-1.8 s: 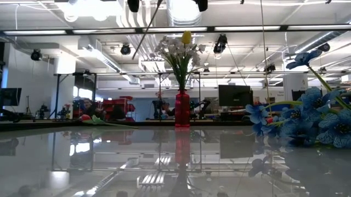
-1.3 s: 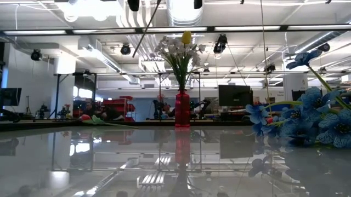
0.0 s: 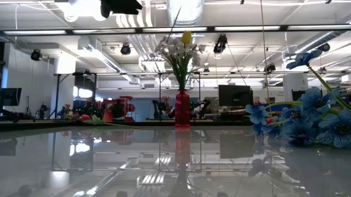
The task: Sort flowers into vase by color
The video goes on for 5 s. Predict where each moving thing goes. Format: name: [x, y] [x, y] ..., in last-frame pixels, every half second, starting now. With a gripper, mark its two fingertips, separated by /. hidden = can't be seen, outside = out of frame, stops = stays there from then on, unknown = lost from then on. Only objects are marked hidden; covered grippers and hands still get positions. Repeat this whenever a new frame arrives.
yellow tulip: [178, 14] [188, 12] [185, 16] [180, 26] [181, 21] [180, 25] [180, 24] [180, 22] [180, 21] [177, 23] [174, 25]
robot's left gripper: [139, 13]/[141, 9] [141, 17]/[143, 13] [141, 17]/[144, 13] [141, 17]/[143, 13] [140, 18]/[143, 13] [140, 18]/[143, 14] [140, 19]/[143, 14] [140, 19]/[143, 14] [139, 20]/[141, 16] [138, 20]/[141, 15] [135, 19]/[138, 15]
robot's right gripper: outside outside outside [177, 13]/[177, 13] [178, 3]/[179, 3] [177, 9]/[177, 9] [174, 18]/[174, 18] [172, 14]/[172, 14] outside [175, 6]/[175, 6] [168, 13]/[168, 13]

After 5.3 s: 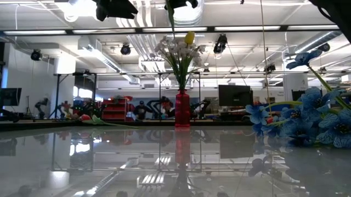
red glass vase: [182, 108] [182, 108] [183, 109] [186, 109] [188, 109] [191, 109] stops
yellow tulip: [172, 26] [173, 27] [172, 32] [172, 37] [174, 37] [176, 37] [186, 25] [198, 14] [206, 31] [213, 43] [218, 54]
yellow tulip: [185, 67] [185, 67] [186, 67] [188, 67] [191, 68] [193, 68] stops
white flower bunch: [180, 63] [180, 63] [182, 63] [184, 64] [186, 65] [189, 65] stops
robot's left gripper: [134, 17]/[137, 13] [134, 17]/[137, 13] [132, 16]/[134, 11] [128, 13]/[131, 8] [129, 13]/[131, 8] [129, 13]/[131, 8] [128, 13]/[131, 9] [128, 13]/[131, 9] [130, 15]/[133, 10] [142, 37]/[145, 32] [146, 54]/[149, 50]
robot's right gripper: [166, 8]/[166, 8] [168, 11]/[168, 11] [163, 18]/[163, 18] [163, 19]/[164, 19] [168, 23]/[168, 23] [170, 25]/[170, 26] [176, 2]/[176, 2] outside outside [213, 25]/[213, 25] [223, 37]/[223, 37]

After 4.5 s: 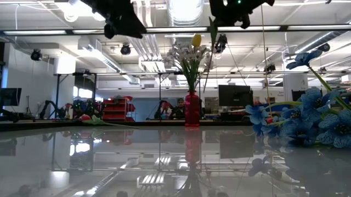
red glass vase: [192, 109] [192, 109] [192, 109] [192, 109] [192, 109] [191, 109] [186, 109] stops
yellow tulip: [213, 43] [218, 54] [213, 49] [213, 49] [213, 49] [213, 48] [210, 47] [208, 46] [206, 45] [201, 45] [199, 44]
yellow tulip: [194, 68] [194, 68] [194, 68] [193, 68] [193, 68] [192, 68] [189, 68] stops
robot's left gripper: [142, 37]/[145, 32] [146, 54]/[149, 50] [157, 72]/[161, 68] [176, 80]/[180, 77] [182, 86]/[186, 84] [182, 89]/[186, 88] [183, 92]/[186, 91] [177, 87]/[179, 86] [180, 92]/[183, 90] [183, 93]/[186, 91] [184, 93]/[187, 91]
robot's right gripper: [213, 25]/[213, 25] [223, 37]/[223, 37] [215, 32]/[216, 32] [213, 32]/[213, 32] [216, 29]/[216, 29] [216, 30]/[216, 30] [211, 30]/[211, 31] [211, 29]/[211, 30] [212, 24]/[212, 24] [207, 25]/[207, 25] [199, 25]/[199, 25]

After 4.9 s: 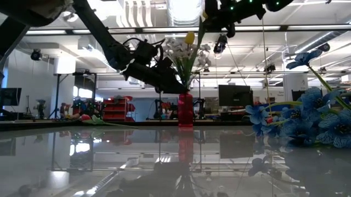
red glass vase: [185, 109] [185, 109] [186, 109] [187, 108] [185, 108] [185, 108] [183, 108] [178, 108] [176, 108] [171, 108] [165, 108]
yellow tulip: [198, 45] [204, 37] [206, 32] [202, 35] [197, 39] [194, 43] [192, 46] [190, 41] [188, 38] [185, 39] [181, 41]
yellow tulip: [187, 67] [187, 67] [188, 66] [188, 65] [187, 65] [186, 65] [182, 66] [177, 63] [176, 61] [174, 62] [170, 64]
white flower bunch: [186, 64] [186, 63] [187, 63] [187, 62] [186, 62] [185, 62] [184, 62] [181, 61] [180, 59] [177, 60] [174, 61]
robot's left gripper: [184, 92]/[187, 90] [184, 90]/[186, 88] [182, 87]/[185, 85] [184, 88]/[187, 86] [184, 89]/[187, 86] [184, 89]/[187, 86] [184, 89]/[187, 87] [184, 88]/[187, 87] [182, 86]/[184, 84] [182, 88]/[183, 87] [180, 88]/[181, 87]
robot's right gripper: [200, 27]/[200, 27] [206, 15]/[206, 15] [210, 11]/[210, 12] [201, 18]/[201, 18] [199, 18]/[199, 18] [193, 24]/[193, 24] [189, 33]/[189, 33] [193, 25]/[193, 25] [189, 16]/[190, 16] [185, 22]/[186, 22] [182, 23]/[182, 23]

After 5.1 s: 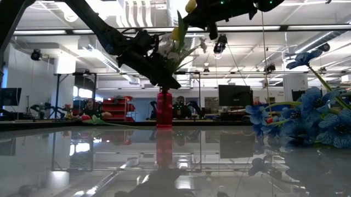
yellow tulip: [180, 41] [180, 41] [180, 42] [180, 40] [179, 40] [177, 39] [176, 38] [172, 44] [168, 53] [167, 63] [167, 66]
yellow tulip: [169, 64] [164, 64] [162, 65] [166, 64] [165, 63] stops
white flower bunch: [173, 61] [168, 61] [166, 62] [169, 61] [169, 61] [167, 60] stops
robot's left gripper: [178, 87]/[180, 86] [169, 89]/[171, 87] [163, 87]/[164, 83] [155, 98]/[157, 95] [166, 103]/[168, 100] [167, 104]/[169, 101] [168, 104]/[169, 102] [169, 103]/[170, 103] [169, 103]/[170, 102] [169, 103]/[170, 102] [167, 99]/[169, 98]
robot's right gripper: [182, 22]/[182, 22] [182, 24]/[182, 24] [182, 24]/[182, 24] [181, 20]/[181, 20] [179, 25]/[179, 25] [177, 19]/[177, 19] [177, 22]/[177, 23] [172, 23]/[172, 23] [168, 40]/[168, 40] [168, 55]/[168, 55] [167, 43]/[173, 48]

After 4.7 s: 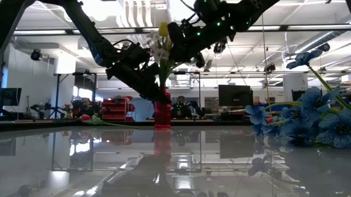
red tulip: [101, 121] [101, 121] [101, 121] [101, 121] [101, 122] [107, 108] [117, 86] hidden hidden hidden hidden
robot's left gripper: [169, 103]/[170, 102] [163, 100]/[165, 98] [136, 97]/[139, 95] [89, 112]/[106, 111] [94, 123]/[108, 123] [105, 117]/[106, 117] [129, 53]/[129, 53] outside outside outside outside
robot's right gripper: [167, 58]/[168, 60] [170, 35]/[177, 42] [190, 20]/[198, 32] outside/[220, 8] outside/[225, 9] outside/[230, 2] outside outside outside outside outside

